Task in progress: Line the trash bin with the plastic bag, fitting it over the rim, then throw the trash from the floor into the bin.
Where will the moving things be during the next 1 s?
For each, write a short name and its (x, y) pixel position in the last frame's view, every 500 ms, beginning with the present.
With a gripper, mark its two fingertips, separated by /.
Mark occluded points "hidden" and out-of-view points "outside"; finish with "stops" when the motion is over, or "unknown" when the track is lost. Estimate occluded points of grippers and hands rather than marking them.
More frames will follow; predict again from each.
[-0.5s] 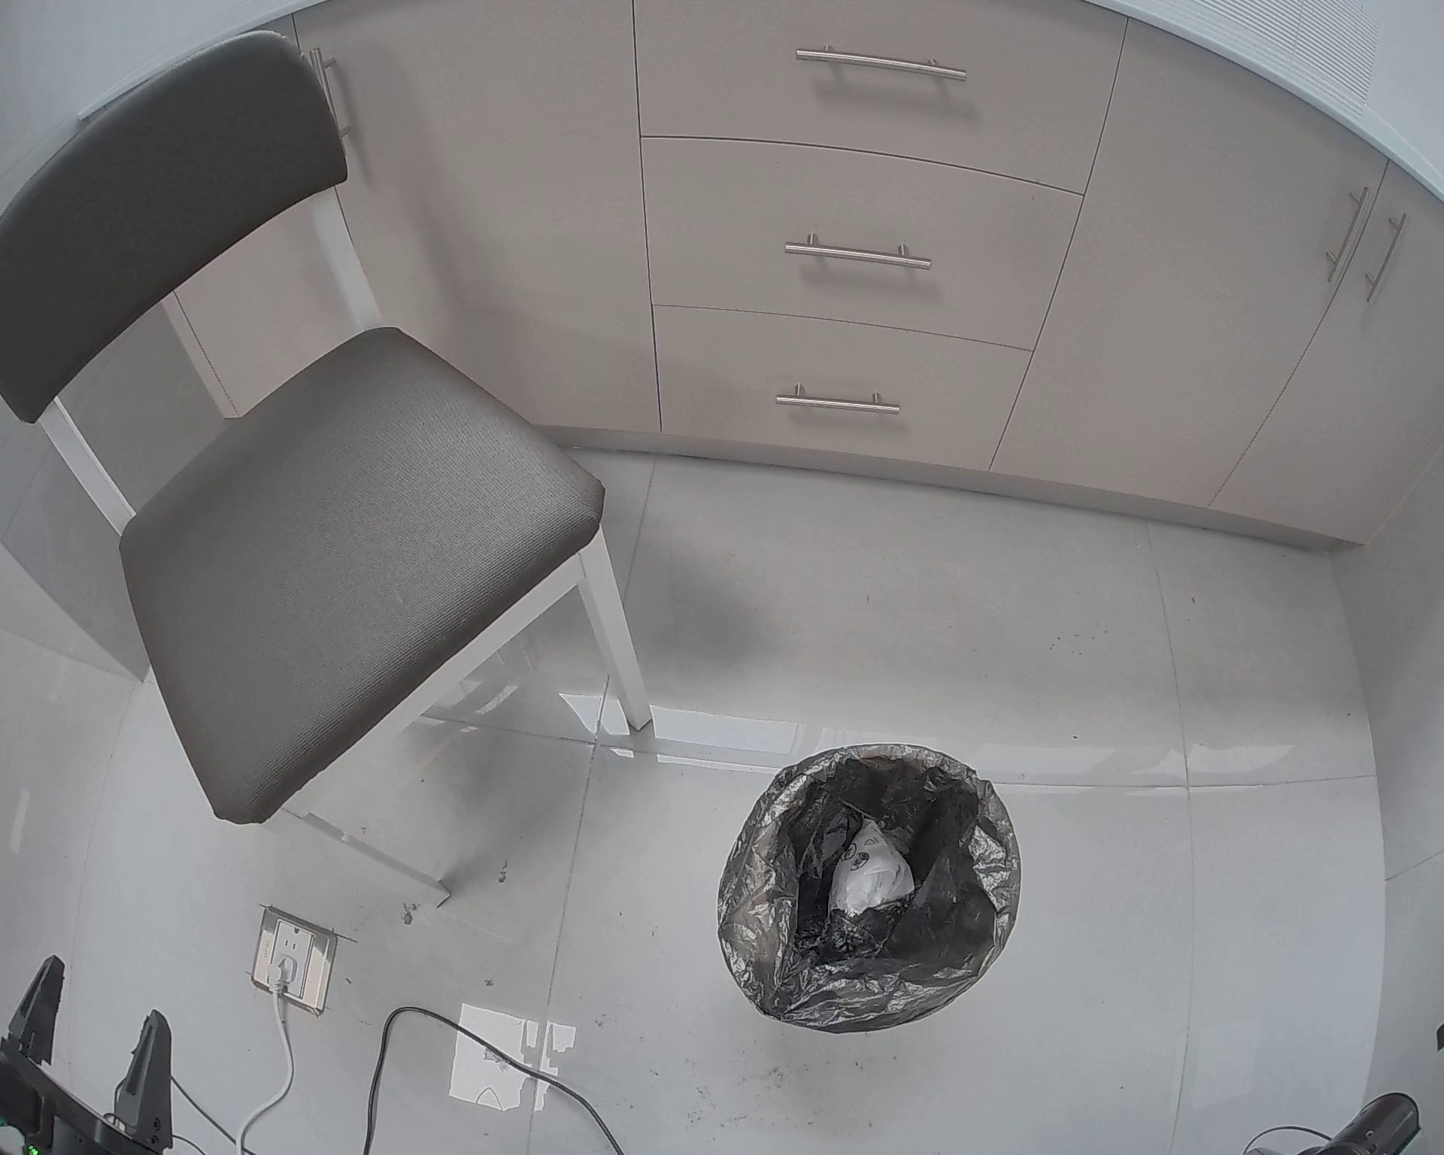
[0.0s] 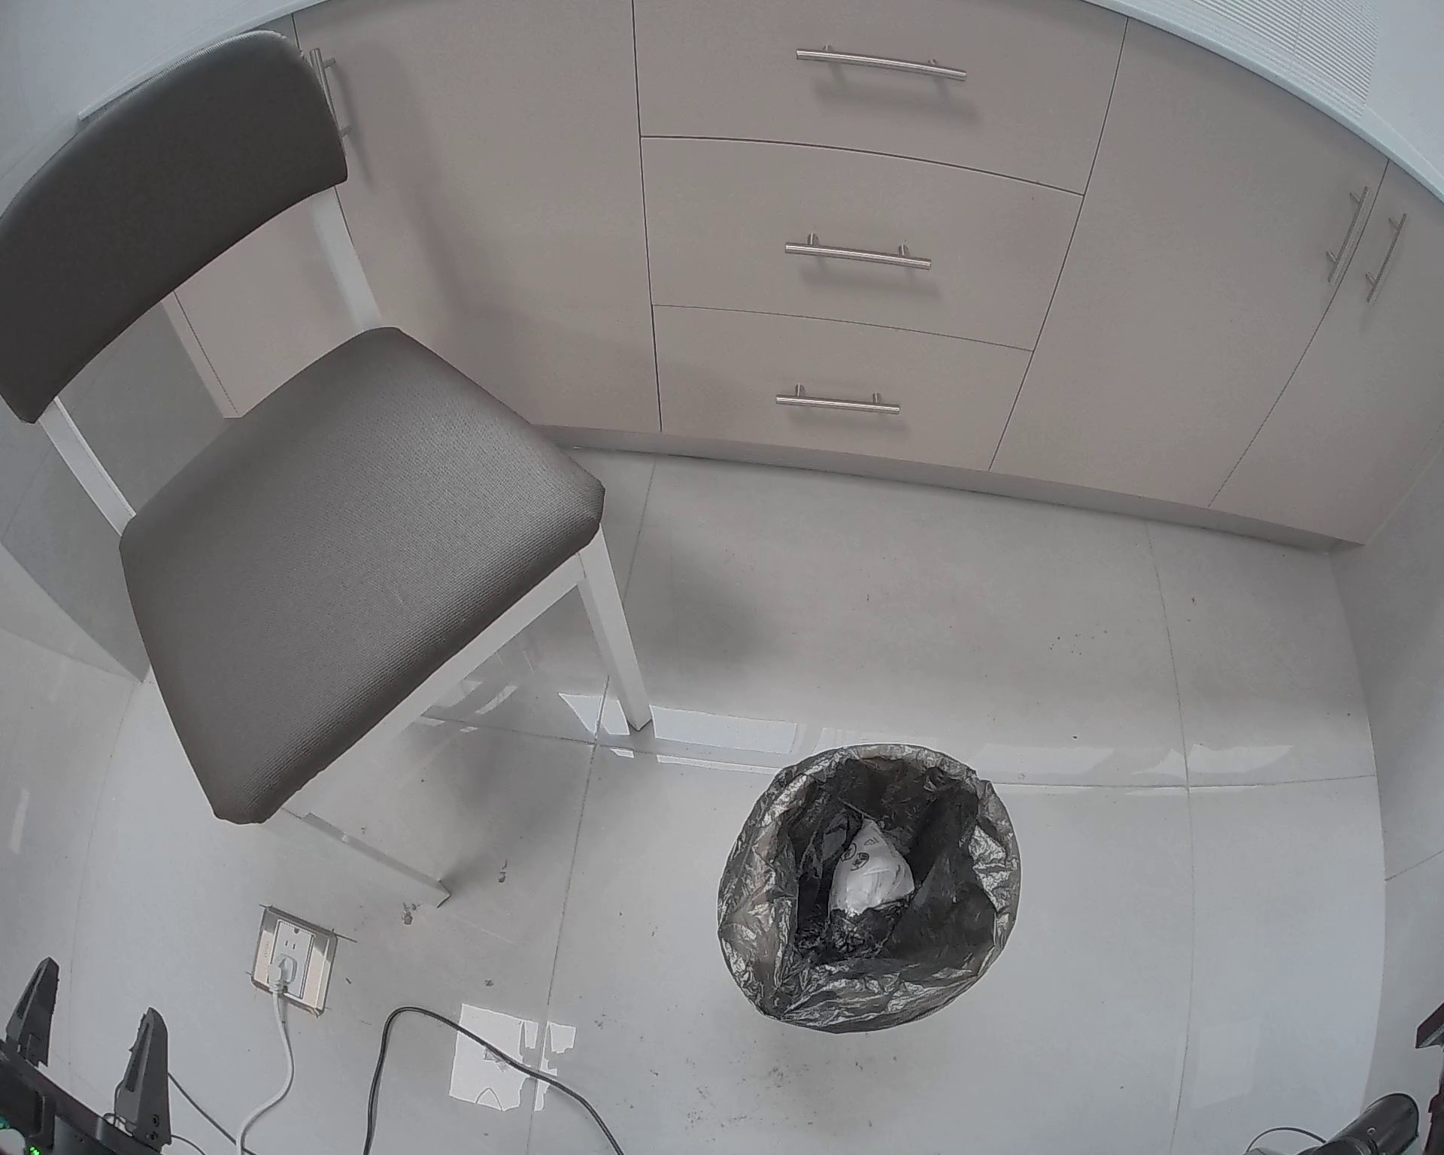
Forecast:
robot's right gripper: outside (1418, 930)/(1421, 928) (1388, 956)/(1392, 953)

